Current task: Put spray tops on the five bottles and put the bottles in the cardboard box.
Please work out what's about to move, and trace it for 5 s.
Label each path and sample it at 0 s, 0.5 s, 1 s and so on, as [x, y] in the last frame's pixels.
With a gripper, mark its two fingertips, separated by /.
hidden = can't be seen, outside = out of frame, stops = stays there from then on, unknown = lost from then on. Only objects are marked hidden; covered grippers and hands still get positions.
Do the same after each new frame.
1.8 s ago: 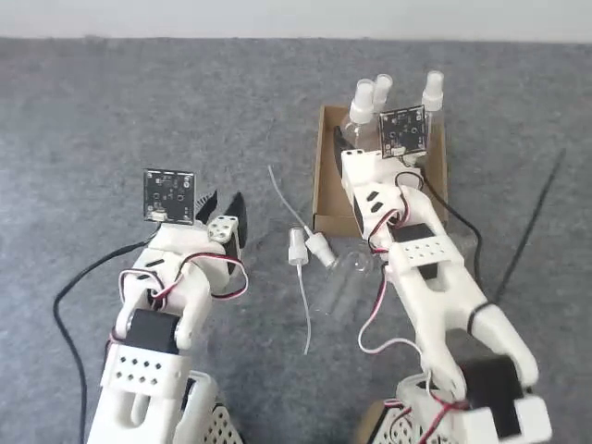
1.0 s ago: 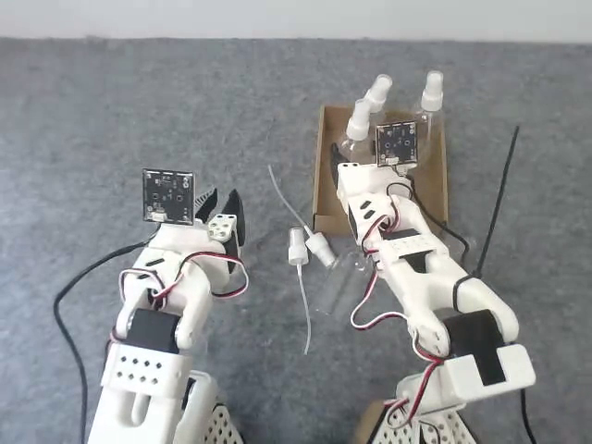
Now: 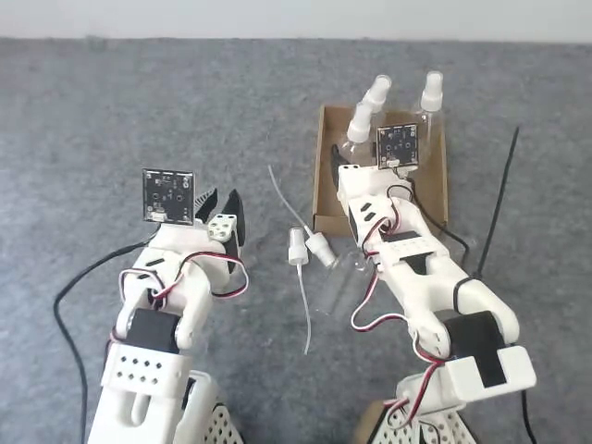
right gripper: [334, 144]/[376, 142] [335, 144]/[379, 141] [340, 145]/[388, 141] [343, 147]/[398, 141] [344, 146]/[400, 141] [348, 123]/[408, 119] [378, 136]/[450, 134] [401, 191]/[460, 209] [412, 233]/[456, 266] [422, 247]/[460, 273] [449, 269]/[485, 274]

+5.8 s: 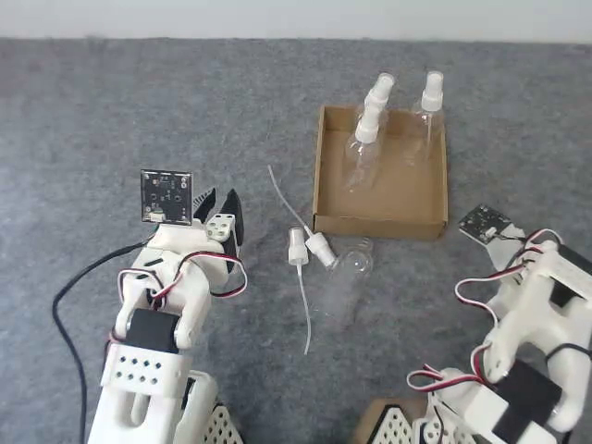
white spray top with tube: [300, 271] [300, 271] [300, 271] [300, 271] [299, 271] [288, 272] [276, 273] [255, 269] [220, 262] [216, 259] [211, 256]
left gripper: [215, 188]/[233, 189] [215, 188]/[233, 189] [215, 188]/[233, 189] [235, 197]/[253, 199] [273, 222]/[291, 227] [280, 239]/[296, 244] [276, 240]/[290, 244] [256, 236]/[270, 240] [222, 230]/[236, 234] [219, 227]/[233, 231] [216, 224]/[230, 228]
right gripper: [492, 303]/[524, 276] [477, 298]/[513, 275] [468, 279]/[506, 259] [447, 270]/[485, 249] [418, 295]/[456, 270] [413, 311]/[453, 285] [413, 311]/[453, 285] [413, 312]/[453, 286] [413, 313]/[452, 287] [409, 312]/[448, 286] [406, 312]/[445, 285]

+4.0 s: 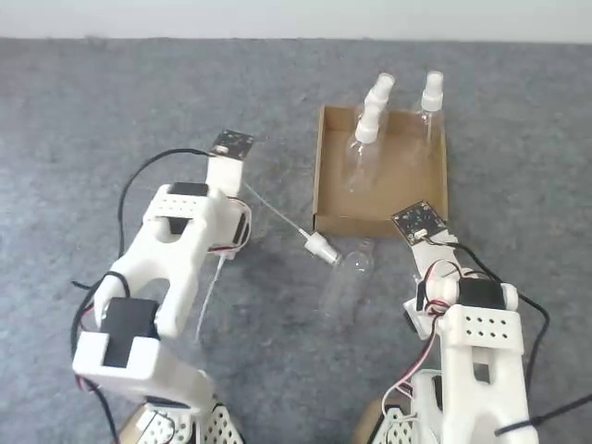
clear plastic bottle: hidden hidden hidden hidden hidden [266, 275] [276, 268] [290, 255] stops
white spray top with tube: [220, 262] [216, 259] [211, 256] [185, 230] [145, 190] [132, 160] [211, 176] [257, 195] [266, 208] [266, 214] [271, 219]
left gripper: [222, 230]/[236, 234] [219, 227]/[233, 231] [216, 224]/[230, 228] [180, 198]/[199, 199] [121, 158]/[149, 153] [95, 125]/[129, 117] [184, 140]/[215, 135] [238, 168]/[265, 166] [233, 171]/[274, 175] [214, 167]/[260, 171] [209, 166]/[255, 170]
right gripper: [413, 313]/[452, 287] [409, 312]/[448, 286] [406, 312]/[445, 285] [362, 304]/[397, 274] [291, 292]/[321, 255] [234, 280]/[259, 240] [241, 269]/[265, 231] [257, 261]/[284, 221] [260, 251]/[290, 218] [261, 248]/[293, 219] [263, 250]/[295, 222]

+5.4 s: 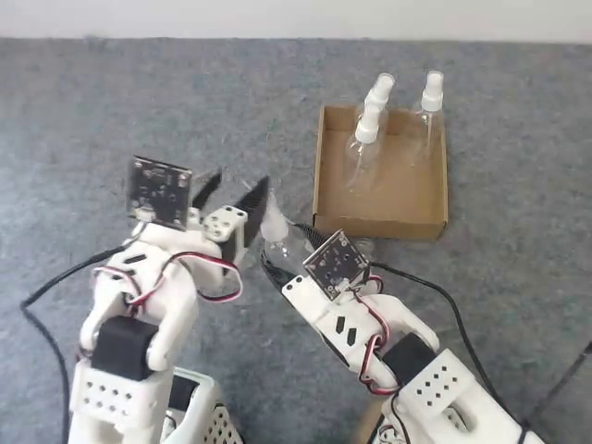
clear plastic bottle: [292, 254] [313, 236] [332, 210] [313, 209] [303, 213] [334, 215] [417, 166] [415, 166] [417, 170] [421, 172] [425, 174]
white spray top with tube: [275, 223] [296, 199] [322, 165] [298, 164] [289, 172] [333, 185] [423, 131] [418, 129] [421, 136] [427, 140] [434, 144]
left gripper: [221, 169]/[268, 176] [189, 182]/[238, 187] [234, 215]/[284, 237] [257, 231]/[311, 271] [252, 229]/[309, 267] [238, 221]/[307, 246] [227, 215]/[306, 233] stops
right gripper: [263, 250]/[293, 223] [281, 227]/[318, 204] [298, 193]/[342, 175] [275, 193]/[318, 170] [265, 195]/[307, 171] [297, 187]/[346, 168] [390, 138]/[442, 138] [392, 141]/[436, 140] [397, 146]/[440, 145] [402, 147]/[449, 146] [406, 147]/[459, 147]

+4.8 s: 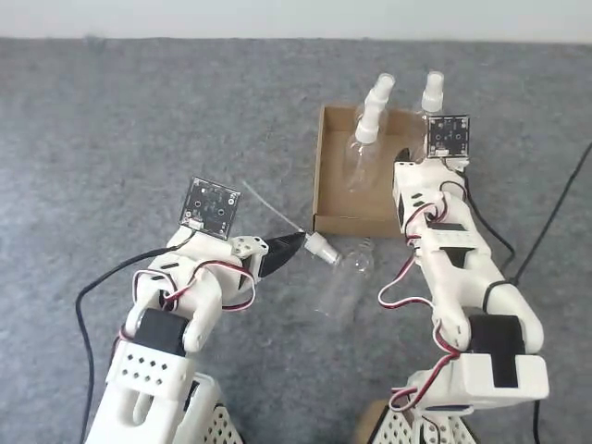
left gripper: [228, 216]/[306, 232] [228, 216]/[306, 232] [228, 216]/[306, 232] [228, 216]/[306, 232] [228, 216]/[306, 232] [228, 216]/[306, 232] [209, 217]/[289, 231] [195, 226]/[274, 243] [166, 215]/[234, 216] [157, 213]/[225, 210] [158, 214]/[226, 213]
right gripper: [406, 148]/[458, 148] [405, 145]/[461, 146] [405, 140]/[463, 141] [408, 131]/[469, 132] [410, 122]/[477, 121] [408, 121]/[482, 119] [403, 190]/[475, 185] [401, 221]/[467, 215] [398, 228]/[463, 220] [398, 234]/[463, 227] [397, 243]/[462, 235]

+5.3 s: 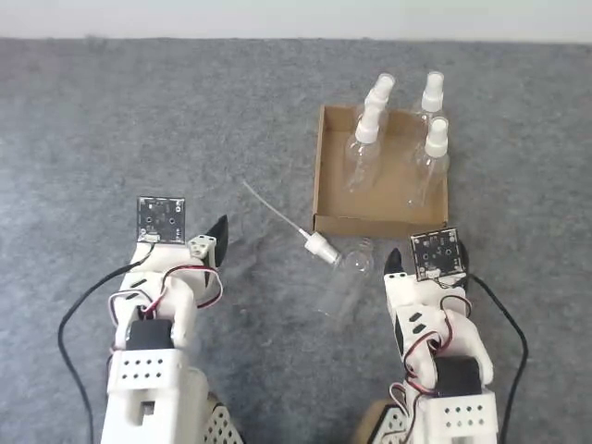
clear plastic bottle: [345, 282] [345, 282] [345, 282] [345, 282] [345, 282] [349, 283] [350, 284] hidden hidden [522, 273] [526, 273]
left gripper: [159, 216]/[227, 215] [159, 216]/[227, 215] [159, 216]/[227, 215] [159, 216]/[227, 215] [159, 216]/[227, 215] [159, 216]/[227, 215] [159, 216]/[227, 215] [159, 216]/[227, 215] [160, 216]/[227, 216] [183, 219]/[243, 227] [244, 231]/[292, 253]
right gripper: [396, 248]/[461, 240] [396, 248]/[461, 240] [401, 254]/[468, 242] [379, 265]/[442, 249] [333, 279]/[386, 259] [323, 275]/[376, 274] [327, 281]/[371, 279] [347, 287]/[387, 274] [406, 287]/[445, 271] [509, 281]/[552, 279] [509, 292]/[549, 290]

